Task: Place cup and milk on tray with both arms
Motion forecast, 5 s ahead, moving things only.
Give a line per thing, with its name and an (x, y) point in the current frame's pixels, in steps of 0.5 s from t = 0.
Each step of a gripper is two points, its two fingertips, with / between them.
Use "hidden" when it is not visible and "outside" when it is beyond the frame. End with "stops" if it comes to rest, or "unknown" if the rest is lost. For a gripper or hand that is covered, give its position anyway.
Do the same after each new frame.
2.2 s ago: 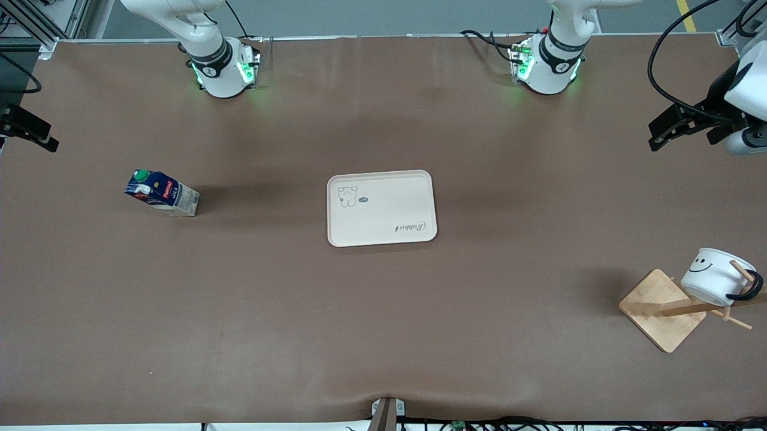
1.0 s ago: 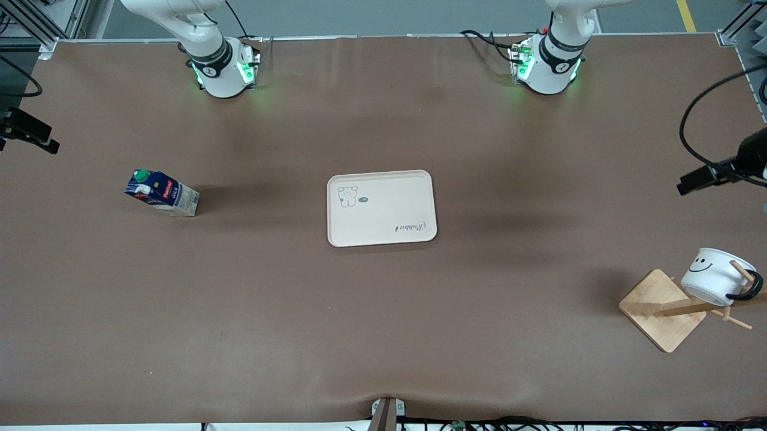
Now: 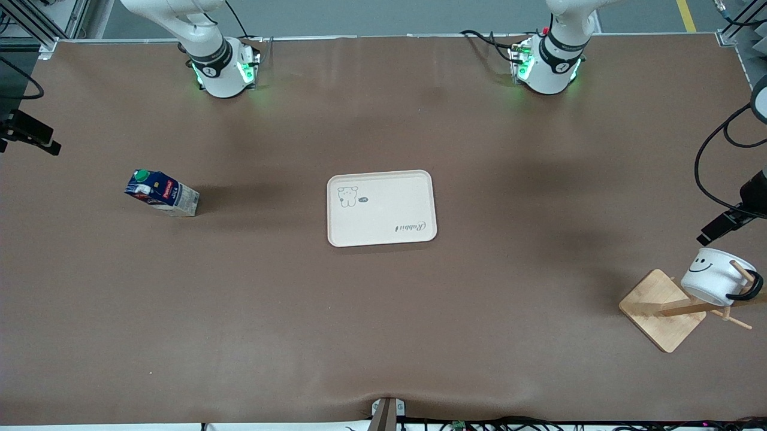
white smiley mug: (720, 277) (720, 278) (720, 280) (719, 280) (719, 277) (719, 275) (680, 262) (642, 249) (606, 237) hidden hidden
robot's left gripper: (703, 242)/(734, 225) (707, 259)/(737, 245) (696, 269)/(718, 260) (697, 270)/(709, 266) (700, 269)/(703, 268) (701, 267)/(703, 266) (695, 249)/(698, 248) (653, 241)/(655, 240) (585, 228)/(588, 227) (477, 208)/(479, 207) (411, 199)/(413, 198)
robot's right gripper: (6, 148)/(57, 151) (8, 149)/(58, 152) (8, 149)/(58, 152) (9, 150)/(59, 153) (9, 150)/(59, 153) (7, 150)/(57, 153) (7, 151)/(58, 154) (11, 153)/(61, 156) (27, 167)/(75, 170) (54, 185)/(98, 187) (82, 190)/(123, 192)

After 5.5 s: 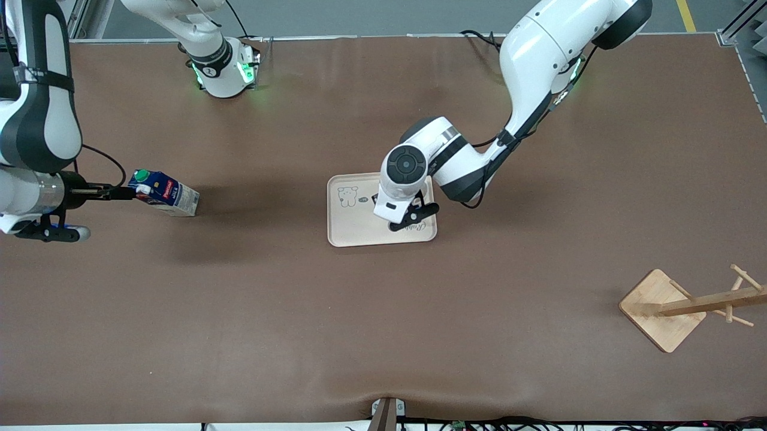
blue and white milk carton: (163, 193) (163, 193) (163, 193) (166, 191) (176, 186) (236, 182) (298, 186) (326, 197) (339, 196) stops
robot's left gripper: (393, 195)/(395, 194) (391, 201)/(405, 194) (385, 214)/(415, 199) (452, 239)/(481, 216) (513, 241)/(542, 213) (532, 248)/(562, 219) (541, 251)/(568, 220) (550, 253)/(577, 222) (562, 247)/(589, 214) (605, 241)/(642, 211) (667, 195)/(717, 173)
robot's right gripper: (95, 190)/(133, 193) (113, 180)/(147, 182) (122, 182)/(155, 183) (136, 184)/(159, 185) (141, 177)/(160, 178) (217, 176)/(237, 175) (278, 173)/(299, 171) (302, 185)/(322, 184) (320, 184)/(340, 183) (313, 184)/(346, 184) (313, 180)/(348, 180)

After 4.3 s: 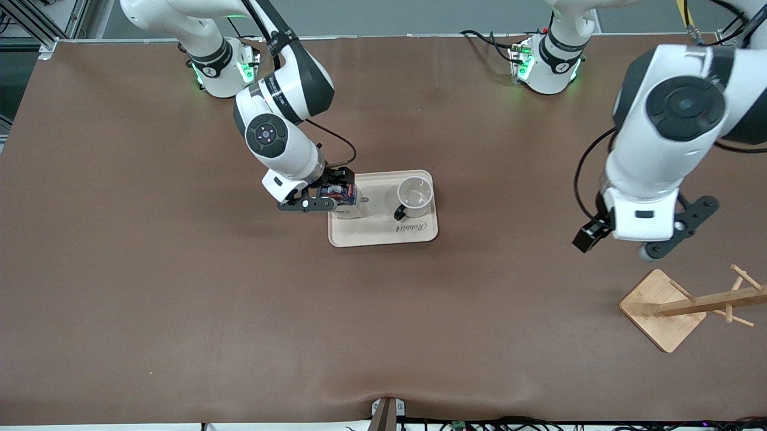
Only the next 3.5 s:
robot's left gripper: (585, 245)/(619, 215) (642, 214)/(686, 188) (676, 164)/(725, 149) (661, 144)/(709, 140) (639, 140)/(691, 139) (638, 148)/(688, 148) (640, 133)/(692, 134) (647, 122)/(701, 121)
robot's right gripper: (313, 184)/(345, 184) (313, 184)/(347, 184) (313, 179)/(348, 179) (276, 182)/(313, 186) (167, 192)/(202, 209) (62, 171)/(92, 195) (19, 161)/(53, 172) (50, 134)/(85, 154)

